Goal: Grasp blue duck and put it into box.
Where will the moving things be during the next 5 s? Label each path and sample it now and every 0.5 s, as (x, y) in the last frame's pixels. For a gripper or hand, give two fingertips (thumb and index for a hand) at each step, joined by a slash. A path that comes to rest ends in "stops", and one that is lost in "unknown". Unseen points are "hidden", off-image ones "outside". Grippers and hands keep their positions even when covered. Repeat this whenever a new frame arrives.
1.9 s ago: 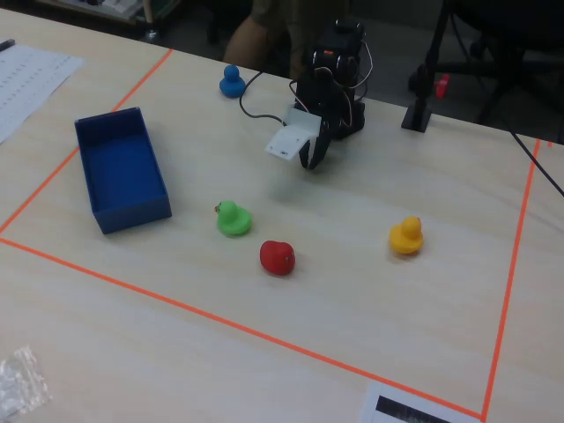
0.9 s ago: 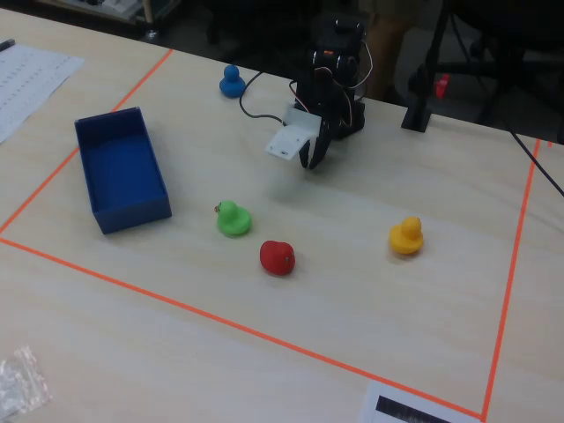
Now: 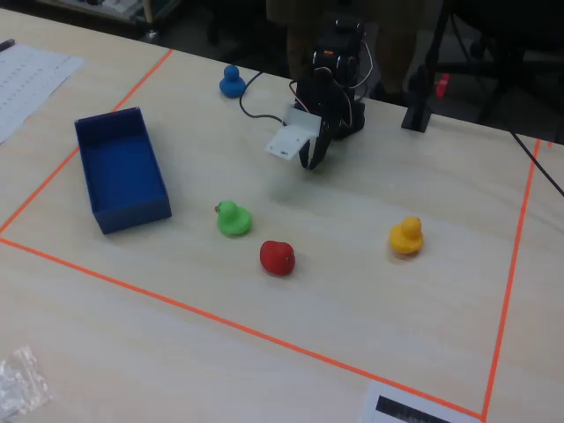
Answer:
gripper: (308, 170)/(308, 170) (308, 170)/(308, 170) (308, 170)/(308, 170) (308, 170)/(308, 170) (308, 170)/(308, 170) (308, 170)/(308, 170) (308, 170)/(308, 170) (303, 170)/(303, 170) (204, 75)/(211, 87) (174, 23)/(163, 40) (182, 15)/(165, 31)

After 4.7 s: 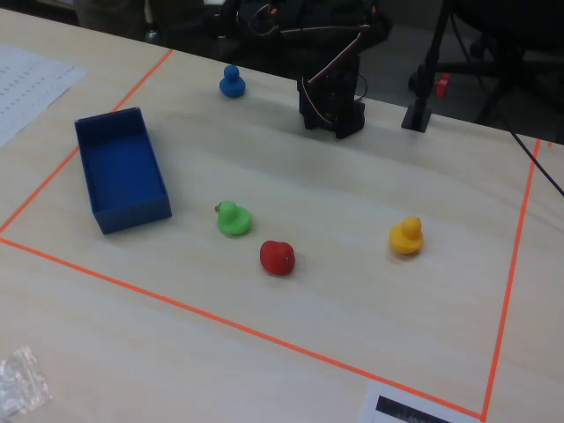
blue rubber duck: (232, 83) (232, 83) (232, 83) (232, 83) (233, 82) (236, 80) (189, 75) (156, 115) (137, 155) (133, 176) (137, 188)
person's hand: outside outside outside outside outside outside (33, 6)/(12, 9) (25, 9)/(17, 16) (24, 15)/(19, 23) (28, 19)/(19, 24) (30, 20)/(19, 25)
gripper: (178, 11)/(163, 27) (186, 23)/(170, 40) (203, 35)/(187, 52) (221, 52)/(204, 71) (230, 67)/(214, 87) (233, 74)/(230, 77) (171, 69)/(169, 70) (133, 127)/(133, 128) (105, 166)/(104, 167) (92, 161)/(96, 179) (161, 154)/(165, 158)

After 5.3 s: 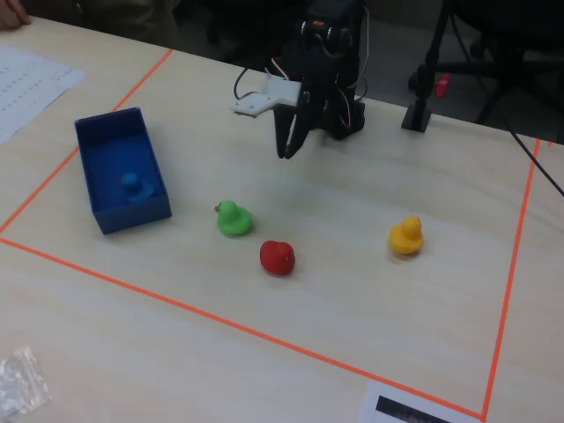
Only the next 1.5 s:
gripper: (274, 162)/(274, 162) (321, 171)/(321, 171) (315, 172)/(315, 172) (315, 172)/(316, 172)

